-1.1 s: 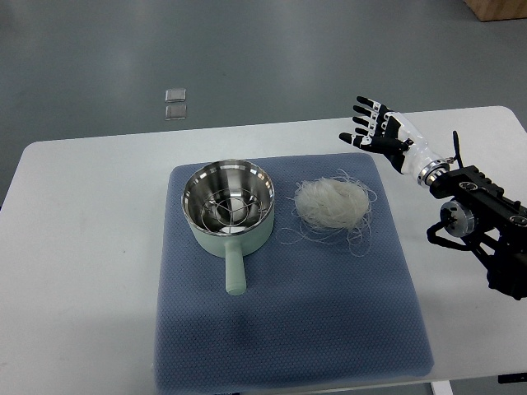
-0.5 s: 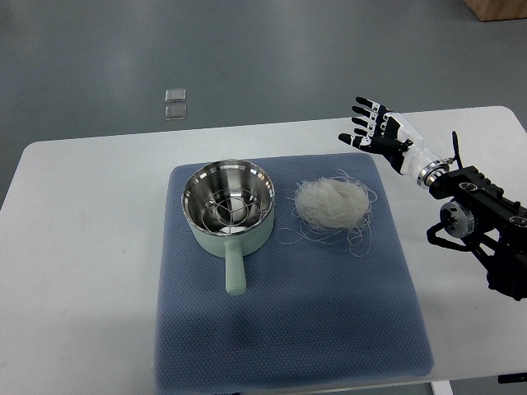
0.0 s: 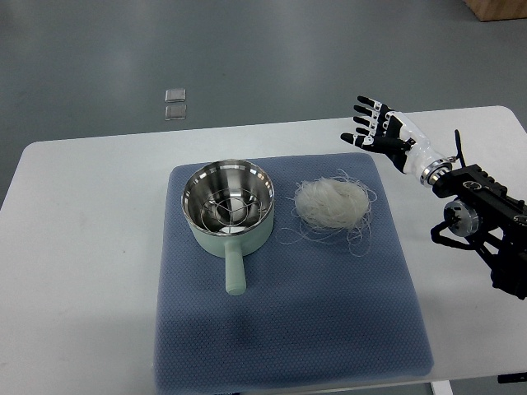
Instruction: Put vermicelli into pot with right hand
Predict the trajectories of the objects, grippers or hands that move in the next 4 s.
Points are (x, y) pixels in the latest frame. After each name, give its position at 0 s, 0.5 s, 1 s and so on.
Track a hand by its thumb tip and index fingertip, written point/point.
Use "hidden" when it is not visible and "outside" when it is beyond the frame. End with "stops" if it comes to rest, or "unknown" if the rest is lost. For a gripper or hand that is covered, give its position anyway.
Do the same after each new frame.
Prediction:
white vermicelli bundle: (332, 206) (332, 206) (332, 206) (332, 206) (330, 206) (320, 186) (271, 107) (229, 159) (226, 197)
right robot hand: (342, 137)/(357, 129) (338, 137)/(352, 128) (328, 164)/(324, 132) (335, 208)/(300, 162) (343, 221)/(307, 184) (325, 194)/(304, 164) (271, 110)/(256, 74) (235, 152)/(202, 110) (250, 143)/(224, 90)

